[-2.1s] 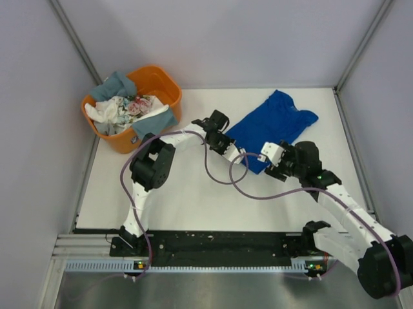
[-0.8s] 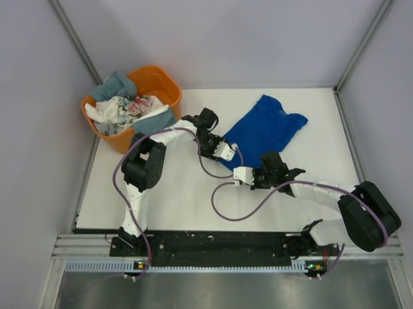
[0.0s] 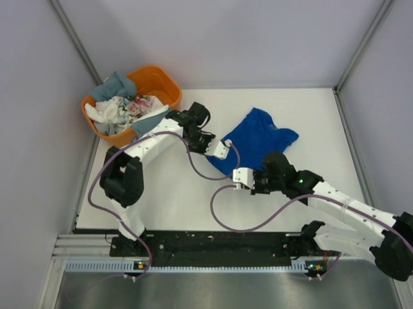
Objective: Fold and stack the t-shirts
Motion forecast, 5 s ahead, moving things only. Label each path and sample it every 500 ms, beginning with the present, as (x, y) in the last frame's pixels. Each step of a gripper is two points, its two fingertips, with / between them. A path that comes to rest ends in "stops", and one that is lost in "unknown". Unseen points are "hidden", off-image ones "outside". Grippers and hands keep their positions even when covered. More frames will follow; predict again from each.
blue printed t-shirt: (252, 145) (233, 163) (234, 161) (237, 159) (239, 159) (239, 157) (239, 157) (239, 154) (239, 151) stops
robot's left gripper: (204, 153)/(204, 153) (195, 148)/(195, 148) (216, 128)/(216, 128) (229, 127)/(229, 127) (231, 127)/(232, 130) (221, 105)/(228, 119) (210, 124)/(215, 132) (205, 148)/(209, 155) (202, 143)/(204, 146) (217, 135)/(218, 135) (213, 126)/(216, 129)
robot's right gripper: (249, 184)/(249, 183) (243, 192)/(243, 192) (266, 161)/(266, 161) (274, 158)/(274, 158) (276, 160)/(277, 160) (283, 149)/(288, 150) (267, 160)/(273, 162) (264, 151)/(269, 154) (269, 140)/(275, 142) (261, 167)/(262, 167) (262, 156)/(268, 158)

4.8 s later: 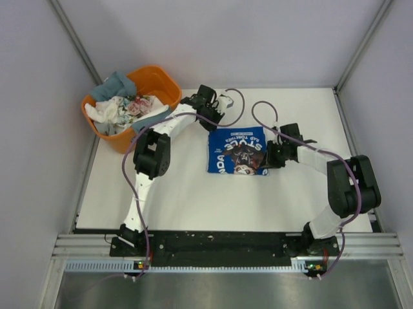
blue printed t-shirt: (238, 151) (238, 151) (239, 150) (246, 149) (280, 144) (301, 141) (306, 143) (307, 144) (307, 143) (308, 138) (307, 132)
robot's left gripper: (214, 129)/(215, 130) (210, 133)/(214, 137) (212, 155)/(216, 159) (205, 146)/(213, 156) (193, 133)/(204, 146) (191, 135)/(202, 147) (190, 137)/(201, 150) (191, 137)/(202, 150) (191, 140)/(202, 153) stops
robot's right gripper: (260, 166)/(263, 166) (260, 139)/(269, 141) (258, 148)/(259, 149) (265, 145)/(266, 146) (301, 142)/(301, 142) (324, 147)/(325, 147) (327, 154)/(328, 156) (334, 144)/(343, 152) (276, 152)/(285, 145) (278, 140)/(279, 138) (276, 125)/(276, 124)

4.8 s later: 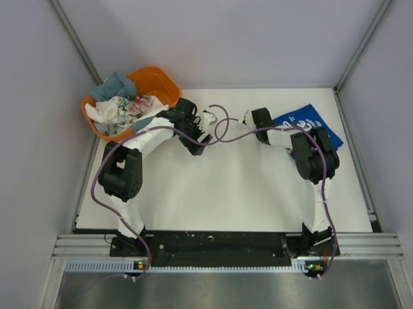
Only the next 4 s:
blue printed t-shirt: (307, 135) (305, 127) (302, 124) (307, 120) stops
robot's left gripper: (190, 140)/(201, 153) (189, 140)/(200, 153) (189, 140)/(199, 153) (188, 139)/(198, 152) (188, 139)/(198, 152) (187, 143)/(197, 157) (172, 156)/(185, 169) (147, 147)/(167, 151) (140, 141)/(161, 143)
robot's right gripper: (276, 130)/(277, 129) (274, 124)/(274, 124) (273, 128)/(274, 127) (279, 124)/(279, 124) (277, 127)/(280, 115) (258, 126)/(272, 107) (275, 146)/(299, 140) (290, 153)/(313, 155) (290, 150)/(313, 152)

